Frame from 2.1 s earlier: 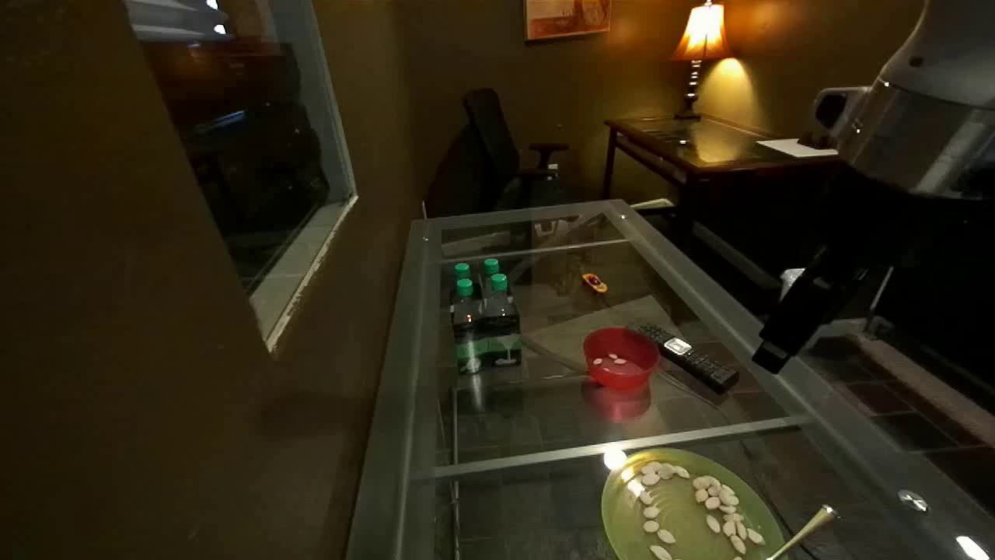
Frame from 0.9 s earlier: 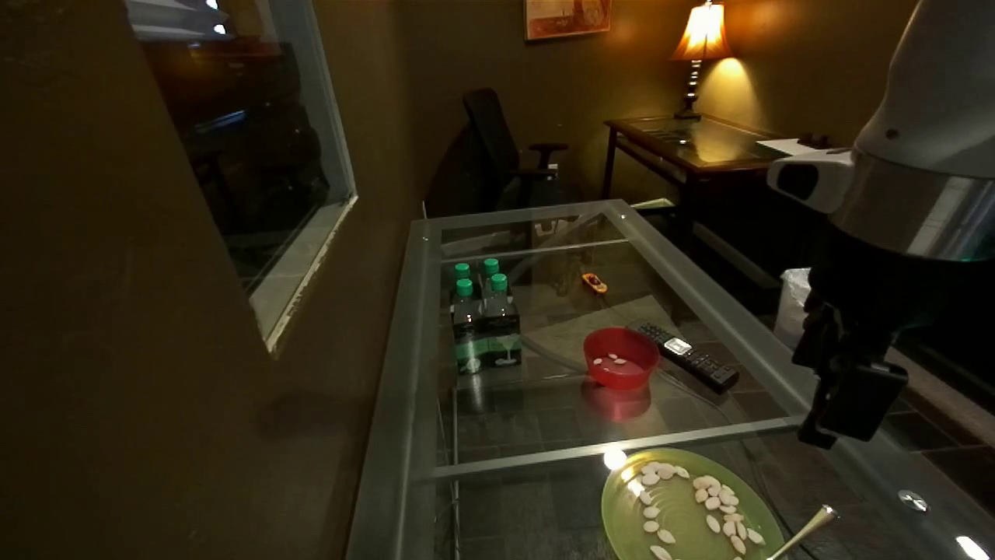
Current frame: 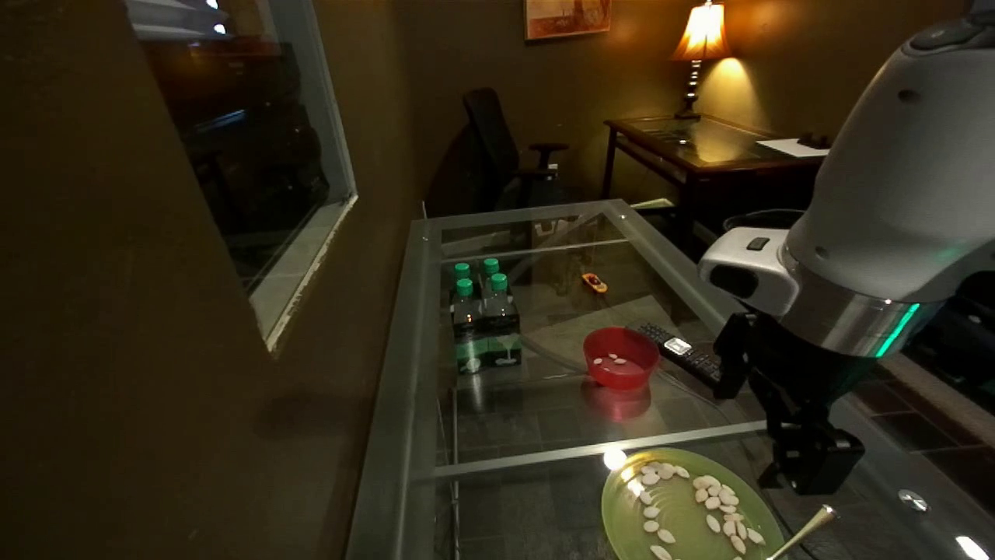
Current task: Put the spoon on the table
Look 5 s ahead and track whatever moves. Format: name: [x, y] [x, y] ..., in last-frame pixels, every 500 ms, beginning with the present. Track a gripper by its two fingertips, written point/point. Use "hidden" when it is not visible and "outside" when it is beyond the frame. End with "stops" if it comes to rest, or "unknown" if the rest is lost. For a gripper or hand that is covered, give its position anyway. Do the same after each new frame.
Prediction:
gripper: [723, 398]/[765, 479] [721, 399]/[764, 480] [721, 399]/[764, 480] [729, 436]/[782, 522] [739, 471]/[805, 558] [747, 502]/outside [759, 529]/outside [751, 525]/outside [745, 533]/outside [738, 543]/outside [745, 558]/outside

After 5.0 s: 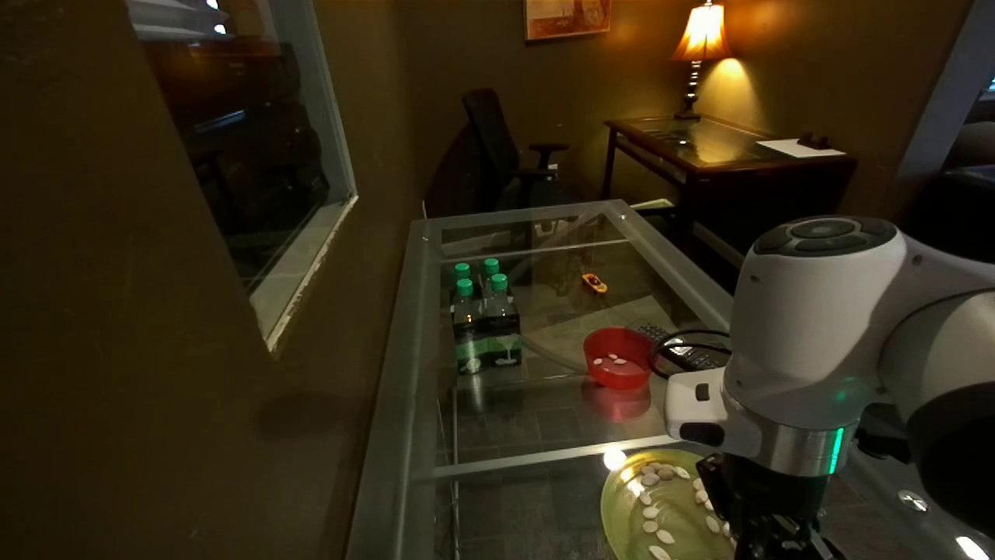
metal spoon: hidden [738, 527] [737, 506] [728, 496] stops
gripper: [745, 558]/outside [731, 541]/[738, 549] [734, 450]/[740, 456] [735, 446]/[741, 453] [735, 446]/[741, 453] [735, 446]/[741, 453] [761, 460]/[782, 482] [745, 432]/[795, 495] [744, 428]/[798, 496] [740, 444]/[806, 519] [725, 463]/[776, 520]

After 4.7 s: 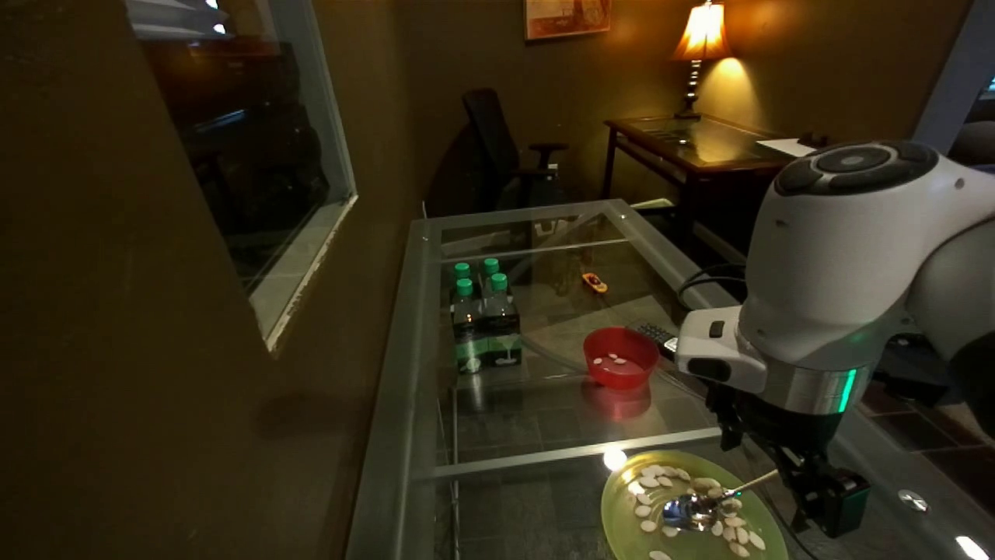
metal spoon: [726, 495] [726, 495] [726, 495] [726, 495] [726, 495] [723, 491] [721, 492] [721, 484] [697, 443] [678, 446] [667, 473]
gripper: [731, 448]/[797, 521] [728, 479]/[764, 520] [737, 487]/[749, 500] [729, 479]/[749, 501] [717, 471]/[743, 499] [712, 482]/[733, 505] [716, 492]/[722, 499] [720, 489]/[726, 496] [695, 441]/[700, 448] [675, 447]/[680, 453] [665, 473]/[671, 479]

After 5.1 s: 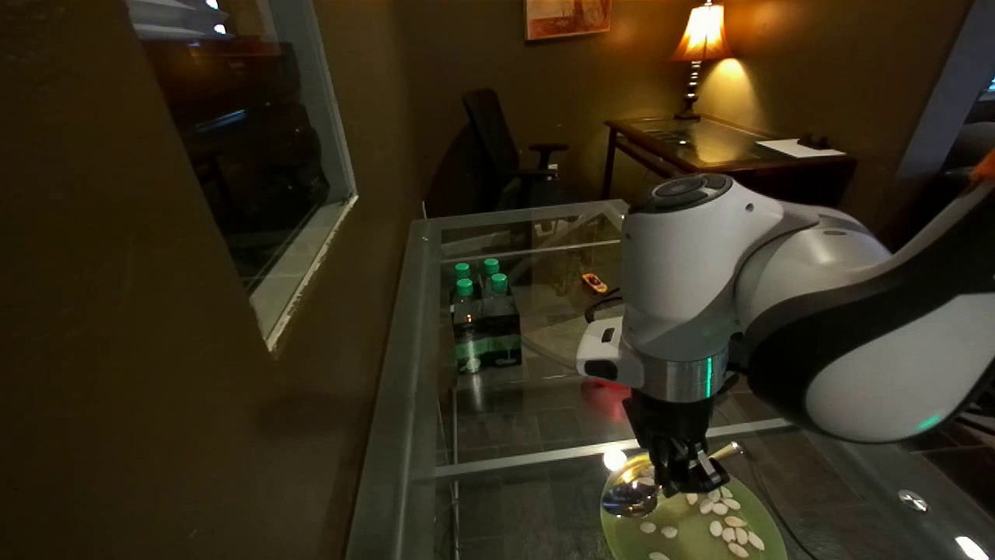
metal spoon: [664, 481] [662, 498] [662, 499] [662, 499] [662, 500] [664, 503] [663, 479] [662, 448] [661, 417] [633, 395] [609, 411]
gripper: [664, 482]/[669, 489] [661, 502]/[667, 509] [654, 497]/[675, 520] [640, 480]/[688, 536] [650, 487]/[688, 531] [662, 499]/[682, 522] [669, 504]/[674, 510] [668, 485]/[673, 491] [660, 419]/[666, 424] [636, 395]/[641, 400] [621, 399]/[626, 404]

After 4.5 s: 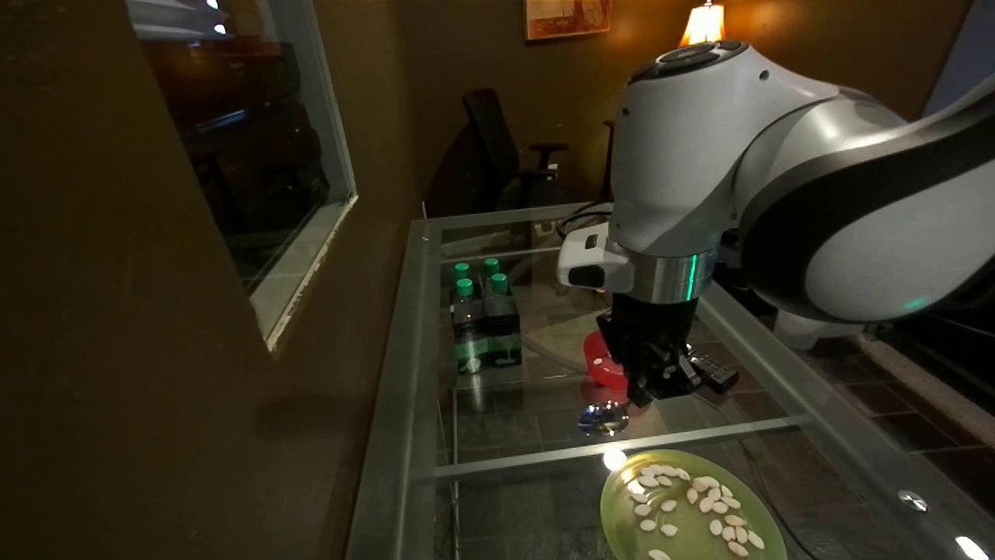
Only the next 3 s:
metal spoon: [631, 394] [608, 413] [585, 432] [566, 447] [559, 453] stops
gripper: [636, 395]/[641, 400] [618, 399]/[623, 404] [576, 418]/[581, 422] [564, 442]/[569, 446] [558, 449]/[563, 452] [551, 446]/[568, 459] [550, 396]/[587, 438]

